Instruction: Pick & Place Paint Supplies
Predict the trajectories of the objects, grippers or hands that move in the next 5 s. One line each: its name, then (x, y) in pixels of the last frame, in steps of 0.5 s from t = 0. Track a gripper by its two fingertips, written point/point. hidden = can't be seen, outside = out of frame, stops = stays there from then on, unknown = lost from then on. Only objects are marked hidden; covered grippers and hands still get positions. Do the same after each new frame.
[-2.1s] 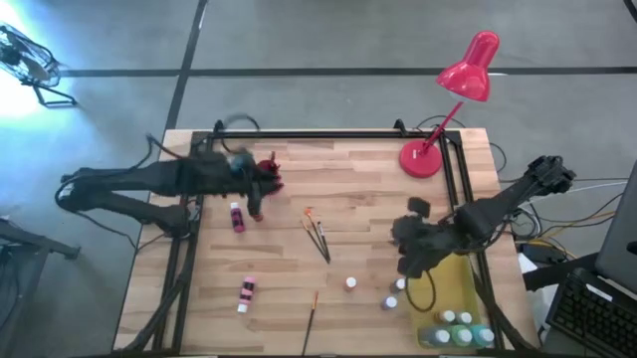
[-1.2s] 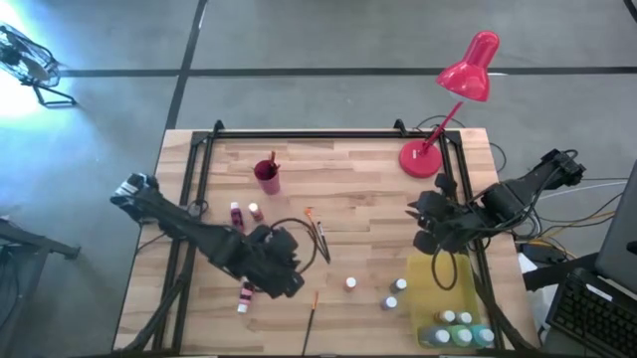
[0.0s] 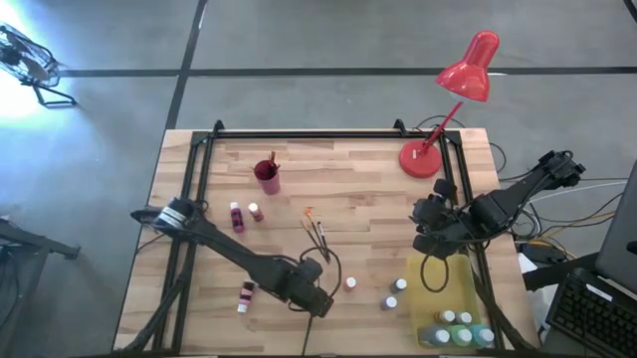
long orange-tipped paintbrush: (310, 324) (310, 324) (310, 324) (308, 307) (306, 290) (305, 279) hidden hidden (265, 148) stops
robot's left gripper: (311, 290)/(321, 298) (313, 293)/(322, 300) (314, 292)/(322, 297) (319, 293)/(320, 293) (322, 283)/(322, 283) (318, 233)/(318, 233) (289, 181)/(289, 181) (277, 147)/(277, 147) (264, 127)/(264, 127) (263, 121)/(263, 121) (263, 135)/(263, 135)

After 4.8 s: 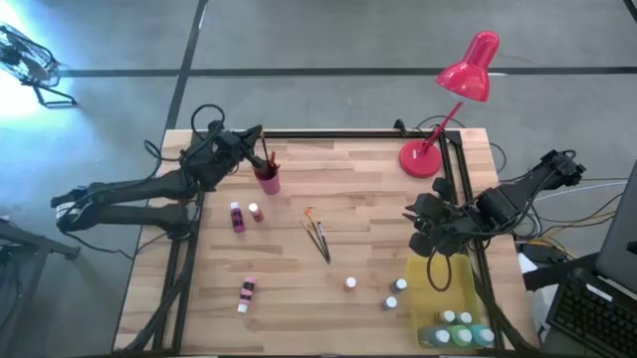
long orange-tipped paintbrush: (265, 148) (265, 160) (266, 166) (266, 167) hidden hidden hidden hidden hidden (266, 167) (266, 167)
robot's left gripper: (261, 126)/(261, 126) (263, 143)/(263, 143) (264, 152)/(264, 152) (266, 158)/(266, 158) (268, 154)/(271, 157) (276, 135)/(279, 141) (282, 142)/(284, 149) (294, 172)/(294, 180) (283, 189)/(284, 196) (258, 199)/(261, 205) (221, 176)/(226, 181)

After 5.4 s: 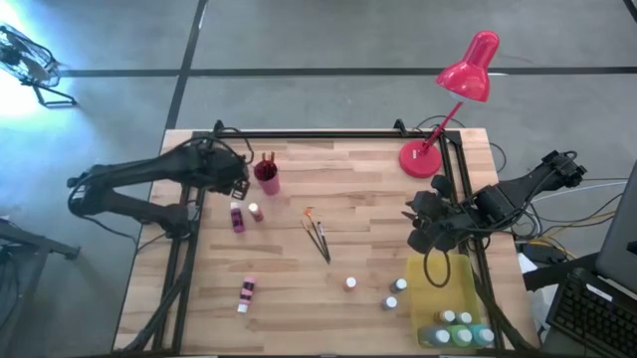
magenta paint bottle: (237, 218) (237, 218) (237, 218) (237, 218) (240, 217) (236, 216) hidden hidden (310, 182) (352, 203) (373, 218)
robot's left gripper: (221, 180)/(228, 182) (224, 206)/(231, 206) (229, 211)/(238, 212) (230, 215)/(245, 218) (231, 222)/(246, 223) (229, 223)/(239, 224) (225, 209)/(232, 211) (258, 176)/(263, 179) (313, 188)/(316, 195) (352, 205)/(352, 213) (371, 220)/(370, 228)
robot's right gripper: (402, 212)/(405, 205) (404, 217)/(406, 212) (405, 217)/(406, 212) (406, 219)/(408, 209) (405, 220)/(408, 208) (406, 219)/(408, 209) (406, 218)/(408, 211) (406, 217)/(407, 212) (396, 226)/(397, 218) (394, 232)/(394, 219) (394, 234)/(395, 217)

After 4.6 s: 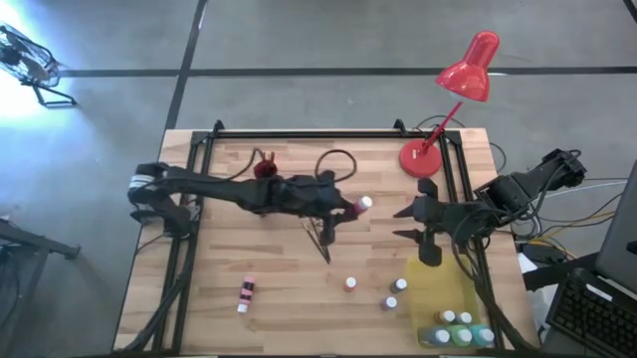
magenta paint bottle: (360, 207) (375, 220) (382, 223) (385, 223) (382, 223) (380, 224) (379, 224) (390, 233) (407, 254) hidden hidden
robot's left gripper: (357, 208)/(357, 216) (373, 222)/(372, 230) (379, 220)/(378, 229) (381, 219)/(379, 227) (376, 221)/(374, 229) (375, 221)/(374, 229) (375, 221)/(373, 230) (353, 193)/(353, 213) (332, 172)/(336, 192) (320, 164)/(327, 182) (318, 162)/(325, 180)
robot's right gripper: (394, 233)/(394, 219) (395, 234)/(395, 216) (395, 235)/(395, 215) (390, 237)/(390, 219) (384, 232)/(386, 214) (382, 230)/(383, 217) (383, 227)/(384, 218) (395, 228)/(396, 220) (413, 258)/(415, 250) (420, 283)/(423, 277) (429, 303)/(434, 297)

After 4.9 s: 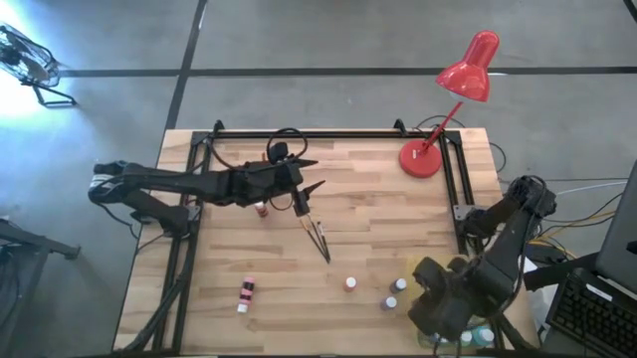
robot's right gripper: (425, 302)/(430, 295) (427, 309)/(433, 303) (427, 312)/(433, 307) (426, 313)/(432, 307) (422, 315)/(428, 310) (421, 318)/(427, 313) (422, 322)/(428, 316) (419, 329)/(429, 317) (424, 320)/(434, 309) (421, 299)/(426, 291) (401, 256)/(402, 252)

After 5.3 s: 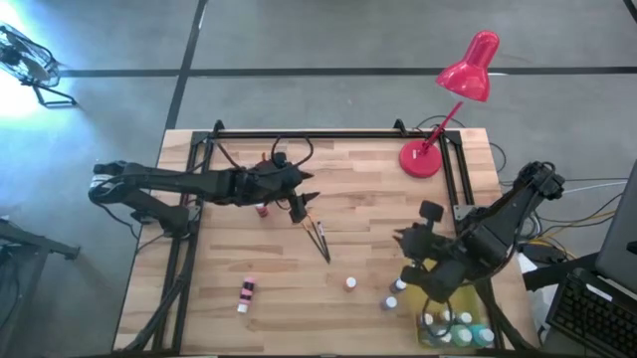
short paintbrush with silver ferrule: (324, 241) (324, 241) (324, 241) (324, 241) (324, 241) (324, 241) (335, 229) (360, 201) (363, 177) (357, 168) (357, 168)
thin black paintbrush: (315, 241) (315, 241) (315, 241) (315, 241) (315, 241) (315, 241) (317, 238) (324, 232) (325, 231) (326, 218) (327, 189)
orange-tipped black paintbrush: (317, 234) (317, 234) (317, 234) (317, 234) (317, 234) (317, 234) (319, 229) (325, 217) stops
robot's left gripper: (313, 175)/(320, 192) (304, 189)/(305, 207) (303, 200)/(298, 216) (303, 210)/(297, 225) (301, 217)/(296, 228) (303, 219)/(298, 230) (302, 219)/(299, 227) (302, 220)/(302, 221) (299, 219)/(298, 219) (302, 214)/(302, 214) (290, 168)/(290, 168)
robot's right gripper: (394, 235)/(395, 232) (400, 215)/(403, 209) stops

